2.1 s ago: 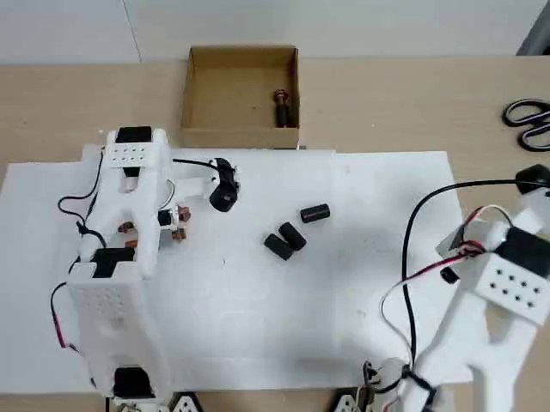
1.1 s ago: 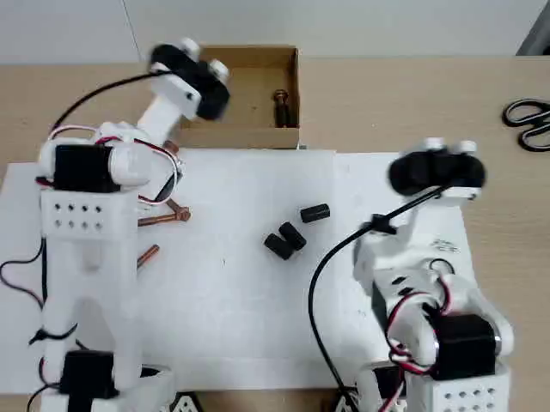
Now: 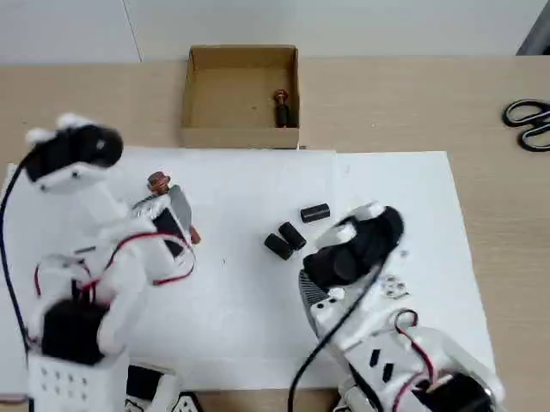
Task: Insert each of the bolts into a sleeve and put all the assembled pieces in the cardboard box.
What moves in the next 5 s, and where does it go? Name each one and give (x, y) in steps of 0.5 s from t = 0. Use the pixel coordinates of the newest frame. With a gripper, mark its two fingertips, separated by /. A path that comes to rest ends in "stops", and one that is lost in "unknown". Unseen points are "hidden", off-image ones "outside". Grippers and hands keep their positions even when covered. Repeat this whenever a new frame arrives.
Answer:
copper bolt: (176, 208) (189, 220) (205, 233) (222, 245) (224, 258) (226, 270) (235, 276) (250, 280) (255, 277) (282, 264) (325, 233)
black sleeve: hidden hidden hidden (260, 277) (254, 280) (248, 282) (249, 282) (254, 283) (255, 282) hidden hidden
left gripper: (161, 194)/(176, 186) (172, 206)/(189, 198) (188, 219)/(207, 211) (204, 233)/(224, 225) (208, 248)/(229, 242) (211, 263)/(235, 258) (223, 270)/(247, 270) (231, 270)/(256, 288) (220, 264)/(245, 280) (185, 249)/(194, 251) (171, 246)/(178, 247)
right gripper: (303, 269)/(323, 259) (284, 273)/(303, 262) (270, 280)/(287, 267) (256, 288)/(271, 272) (251, 290)/(265, 273) (246, 292)/(259, 275) (246, 292)/(259, 275) (249, 292)/(262, 275) (253, 289)/(267, 272) (277, 274)/(293, 261) (317, 239)/(336, 232)

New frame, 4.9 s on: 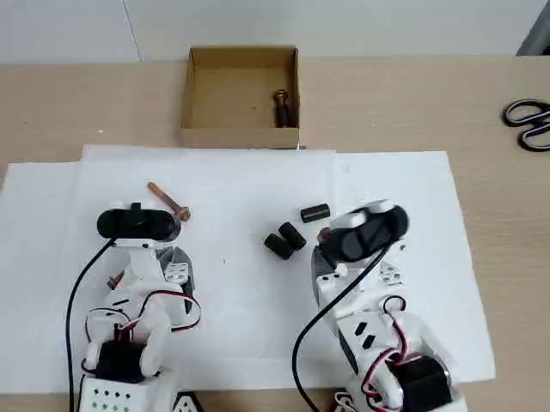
copper bolt: (328, 243) (313, 193) (301, 153) hidden hidden hidden hidden (268, 109) stops
black sleeve: hidden hidden (302, 158) hidden hidden hidden hidden hidden hidden (269, 118) (269, 118)
right gripper: (320, 248)/(339, 241) (304, 201)/(323, 195) (288, 156)/(307, 151) (268, 121)/(286, 117) (258, 104)/(275, 101) (260, 111)/(278, 107) (262, 116)/(282, 113) (264, 126)/(286, 125) (275, 152)/(297, 153) (307, 204)/(328, 204) (307, 207)/(329, 209)

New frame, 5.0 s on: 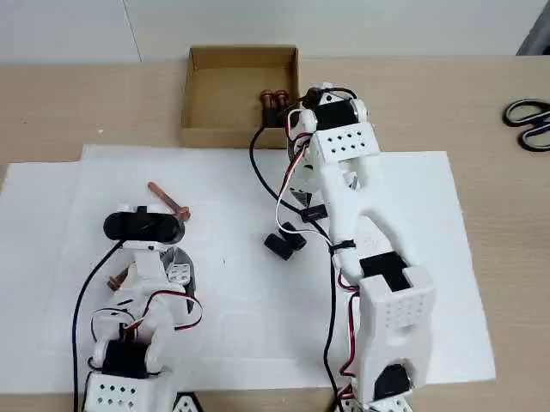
black sleeve: (315, 213) (315, 213) (315, 215) (310, 222) (303, 229) (300, 232) (296, 227) (293, 220) (289, 213) (298, 203) (310, 191)
black sleeve: (292, 236) (292, 236) (292, 236) (289, 239) (281, 247) (267, 259) stops
black sleeve: (278, 246) (278, 246) (278, 246) (277, 249) (268, 256) (253, 269) stops
right gripper: (307, 207)/(329, 209) (303, 211)/(327, 215) (303, 210)/(327, 215) (300, 215)/(323, 221) (295, 222)/(317, 227) (290, 224)/(310, 229) (287, 221)/(306, 224) (283, 217)/(303, 217) (279, 213)/(300, 210) (288, 204)/(308, 200) (300, 193)/(320, 189)

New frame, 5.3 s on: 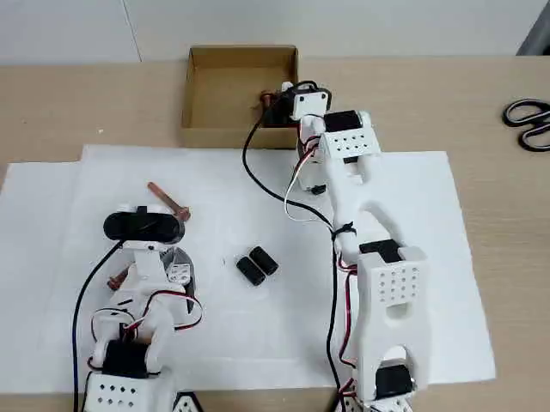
black sleeve: (317, 185) (317, 184) (323, 181) (351, 194) hidden hidden hidden hidden hidden hidden hidden
left gripper: (171, 247)/(178, 248) (171, 247)/(178, 248) (171, 247)/(178, 248) (166, 235)/(174, 236) (148, 196)/(157, 196) (134, 185)/(147, 177) (126, 200)/(146, 182) (123, 216)/(150, 190) (129, 229)/(155, 199) (135, 235)/(154, 205) (132, 237)/(150, 208)
right gripper: (308, 187)/(327, 183) (308, 187)/(327, 182) (313, 183)/(333, 179) (341, 194)/(361, 193) (384, 234)/(404, 235) (411, 262)/(430, 265) (422, 273)/(442, 277) stops

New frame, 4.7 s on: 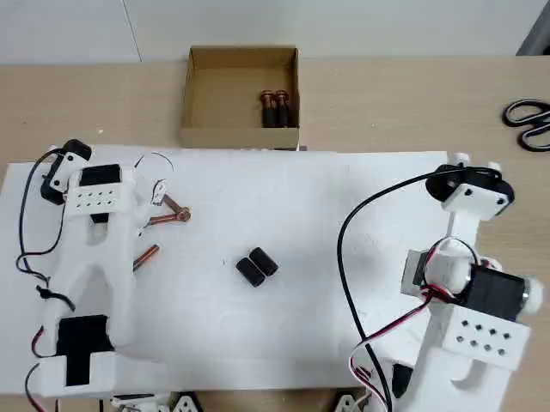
copper bolt: (149, 222) (149, 222) (149, 222) (148, 223) (146, 227) (135, 210) (131, 156) (184, 183) (198, 203) (212, 212) (239, 226)
black sleeve: hidden hidden hidden hidden hidden hidden (398, 233) hidden hidden hidden (267, 262)
left gripper: (137, 236)/(154, 206) (130, 237)/(147, 209) (132, 239)/(149, 213) (127, 241)/(142, 218) (134, 233)/(142, 221) (122, 217)/(130, 203) (118, 151)/(129, 142) (168, 170)/(182, 162) (182, 186)/(199, 179) (195, 200)/(211, 192) (225, 213)/(242, 205)
right gripper: (421, 274)/(441, 278) (421, 274)/(441, 278) (419, 275)/(439, 279) (419, 275)/(439, 279) (419, 275)/(439, 279) (422, 271)/(442, 276) (387, 242)/(409, 241) (316, 271)/(335, 263) (278, 275)/(295, 262) (267, 272)/(284, 258) (261, 271)/(278, 257)

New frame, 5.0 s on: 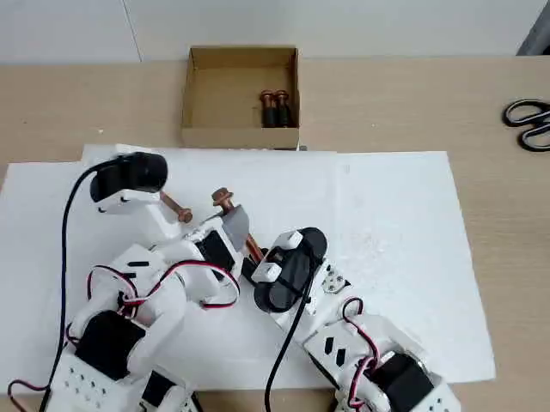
copper bolt: (239, 226) (242, 233) (233, 217) (230, 207) (239, 212) (243, 215) (243, 218) (244, 220) (245, 225) (244, 231) (243, 233)
left gripper: (225, 213)/(242, 205) (229, 221)/(245, 214) (219, 203)/(236, 196) (216, 193)/(233, 186) (225, 197)/(242, 191) (229, 200)/(247, 195) (230, 202)/(247, 196) (231, 205)/(248, 200) (231, 212)/(248, 206) (230, 220)/(247, 215) (229, 223)/(246, 219)

